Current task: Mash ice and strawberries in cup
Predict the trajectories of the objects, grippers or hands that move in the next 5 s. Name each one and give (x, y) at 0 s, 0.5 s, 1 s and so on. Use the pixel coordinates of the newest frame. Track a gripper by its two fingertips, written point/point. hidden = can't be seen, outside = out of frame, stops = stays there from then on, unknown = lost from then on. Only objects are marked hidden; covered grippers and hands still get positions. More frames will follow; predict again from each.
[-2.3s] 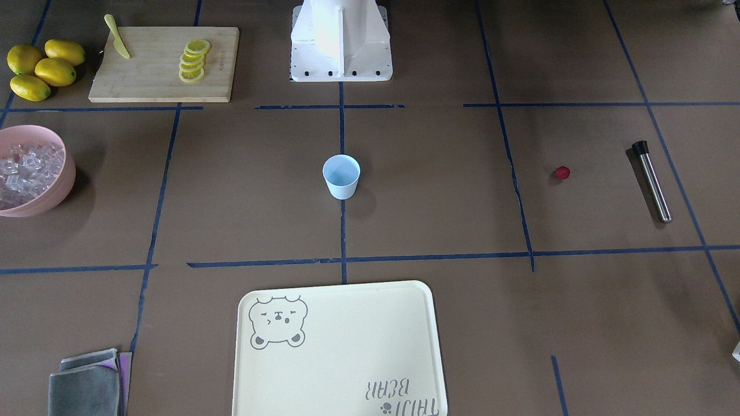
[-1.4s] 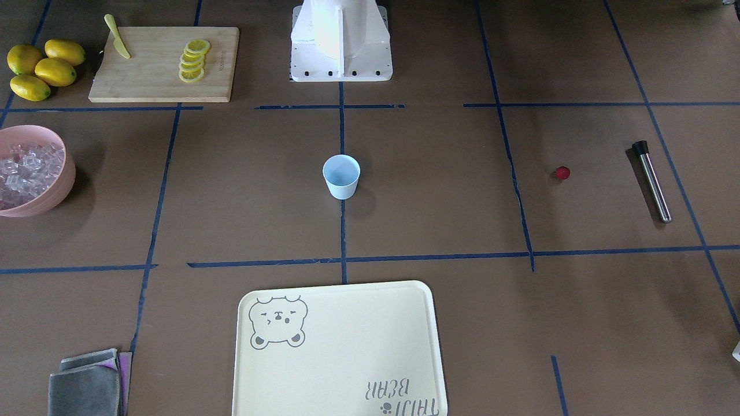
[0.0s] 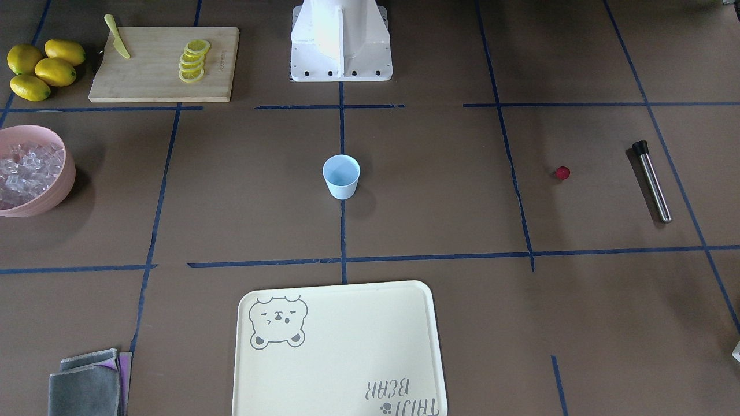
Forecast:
clear ice cube: (44, 166) (44, 166) (44, 166) (44, 166) (44, 166) (44, 166) (44, 166) (44, 166) (42, 166) (42, 163) (85, 160)
robot's right gripper: outside outside outside (42, 146)/(8, 135) (47, 154)/(17, 140) (44, 159)/(15, 143) (46, 162)/(17, 146) (46, 167)/(18, 152) (45, 168)/(21, 154) (41, 165)/(31, 159) (58, 155)/(48, 150)

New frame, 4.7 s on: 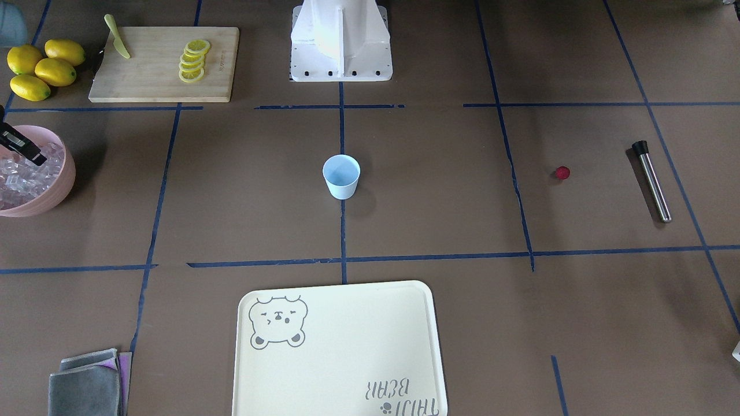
clear ice cube: (42, 162) (109, 160) (176, 158) (244, 158) (312, 157) (347, 162) (345, 173) (343, 183) stops
robot's right gripper: (43, 162)/(33, 157) (76, 158)/(66, 153) (218, 156)/(209, 152) (339, 157)/(330, 152) (357, 154)/(348, 150) (354, 159)/(344, 154) (341, 164)/(319, 152) (205, 173)/(182, 163) (73, 165)/(36, 163) (41, 165)/outside (28, 177)/outside

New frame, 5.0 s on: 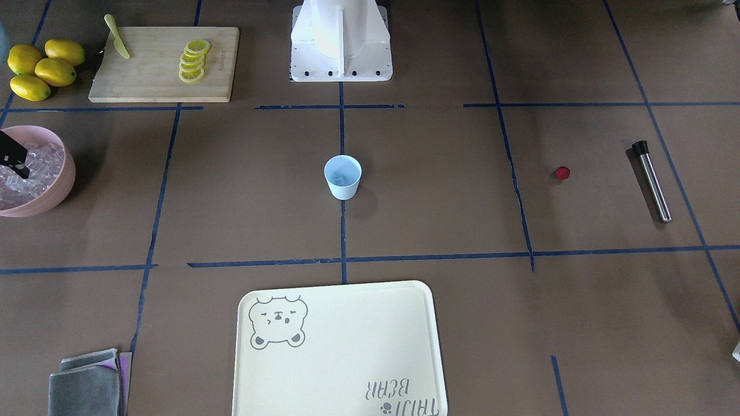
clear ice cube: (18, 183) (18, 183) (18, 183) (18, 183) (21, 182) (89, 173) (157, 163) (268, 150) (322, 156) (335, 172) (345, 183)
robot's right gripper: (28, 176)/outside (31, 178)/outside (39, 177)/outside (41, 178)/(0, 185) (30, 182)/(19, 184) (40, 179)/(28, 181) (149, 166)/(139, 167) (289, 144)/(280, 145) (345, 153)/(336, 153) (353, 158)/(335, 158) (357, 153)/(319, 152)

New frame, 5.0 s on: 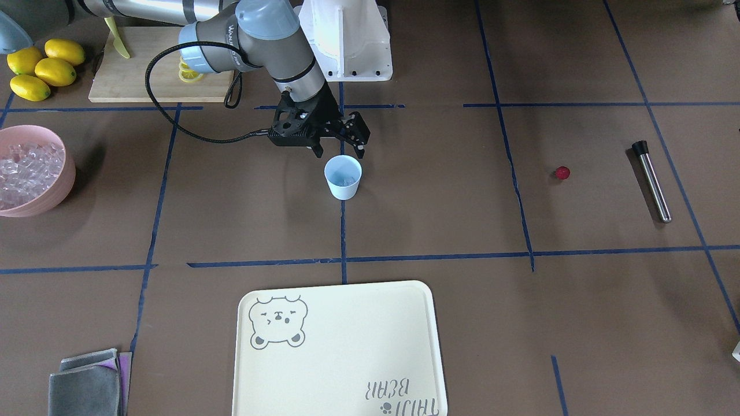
clear ice cube: (9, 168) (9, 168) (9, 168) (9, 168) (9, 168) (9, 168) (9, 168) (9, 168) (9, 168) (27, 167) (108, 165)
robot's right gripper: (359, 153)/(321, 153) (262, 153)/(225, 151) (103, 153)/(60, 157) (29, 148)/outside (22, 153)/outside (30, 154)/outside (35, 155)/outside (34, 158)/outside (26, 163)/(5, 168) (23, 165)/(11, 169) (69, 167)/(57, 171)

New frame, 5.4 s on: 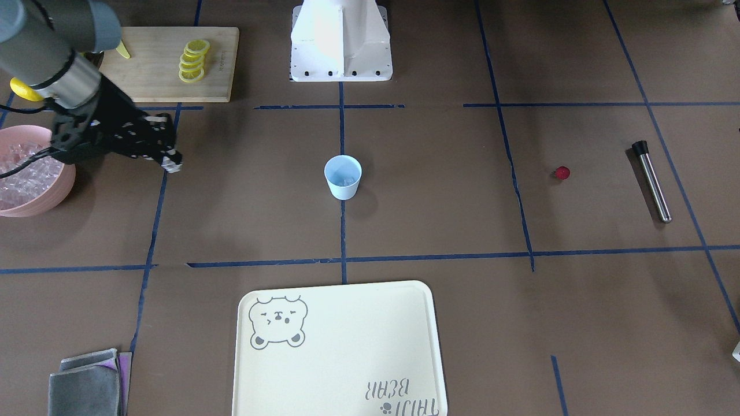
clear ice cube: (171, 164) (226, 168) (280, 172) (335, 176) (341, 178) stops
robot's left gripper: outside outside outside outside outside (727, 153)/(688, 146) (624, 164)/(587, 162) (595, 164)/(559, 163) (587, 169)/(550, 170) (574, 171)/(538, 173) (575, 172)/(542, 173)
robot's right gripper: (181, 160)/(171, 163) (307, 150)/(298, 150) (344, 150)/(336, 149) (344, 163)/(329, 160) (350, 160)/(321, 156) (245, 158)/(212, 152) (135, 147)/(99, 146) (113, 145)/(77, 143) stops

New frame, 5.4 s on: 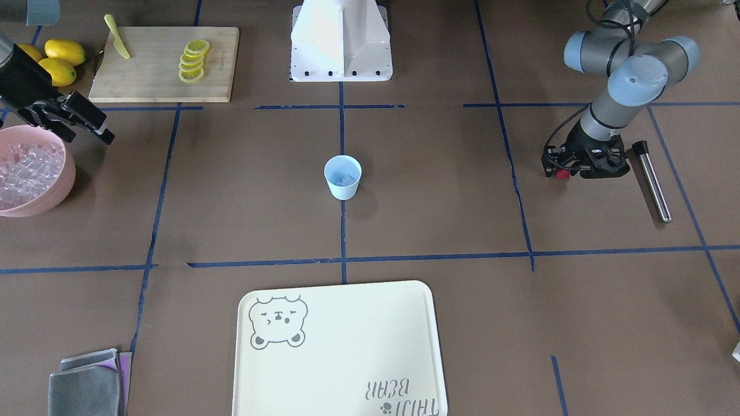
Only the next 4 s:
red strawberry: (562, 173) (510, 161) (458, 148) (388, 136) (351, 141) (343, 156) (350, 172) (347, 175) (342, 173)
robot's left gripper: (572, 173)/(545, 174) (554, 170)/(542, 170) (484, 156)/(472, 155) (374, 134)/(361, 134) (348, 146)/(334, 146) (347, 158)/(333, 159) (354, 161)/(335, 162) (371, 160)/(338, 161) (473, 147)/(443, 146)

